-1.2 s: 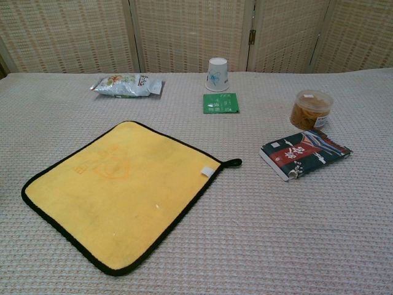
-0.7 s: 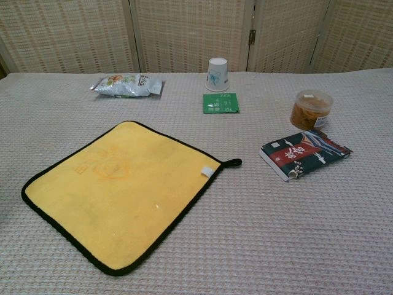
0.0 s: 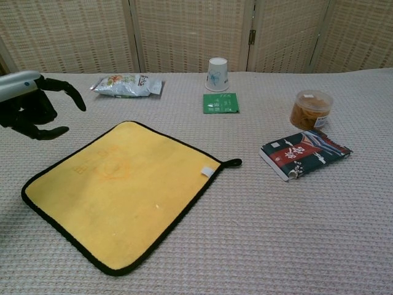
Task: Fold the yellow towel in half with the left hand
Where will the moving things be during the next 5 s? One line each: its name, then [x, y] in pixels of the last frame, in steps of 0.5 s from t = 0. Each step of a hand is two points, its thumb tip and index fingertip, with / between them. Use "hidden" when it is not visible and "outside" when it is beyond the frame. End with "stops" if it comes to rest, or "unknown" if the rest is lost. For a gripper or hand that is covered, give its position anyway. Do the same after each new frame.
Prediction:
yellow towel with dark backing: [120, 192] [120, 192] [120, 192] [120, 192] [120, 192] [120, 192] [120, 192] [121, 191] [121, 192] [120, 195] [120, 202]
left robot hand: [68, 128]/[84, 109] [100, 117]/[111, 103] [123, 119]/[131, 109] [127, 120]/[134, 114] [127, 127]/[133, 121] [127, 126]/[133, 121] [126, 127]/[130, 121] [129, 124]/[132, 118] [127, 132]/[131, 126] [122, 149]/[127, 143] [108, 175]/[115, 169]

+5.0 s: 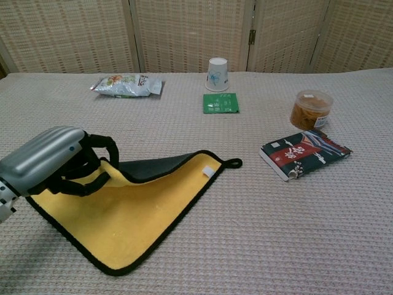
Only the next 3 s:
yellow towel with dark backing: [120, 202] [119, 207] [118, 209] [116, 211] stops
left robot hand: [108, 175]/[115, 169] [109, 202]/[116, 196] [105, 214]/[114, 208] [100, 220]/[119, 202] [65, 198]/[94, 155] [21, 165]/[48, 120] outside

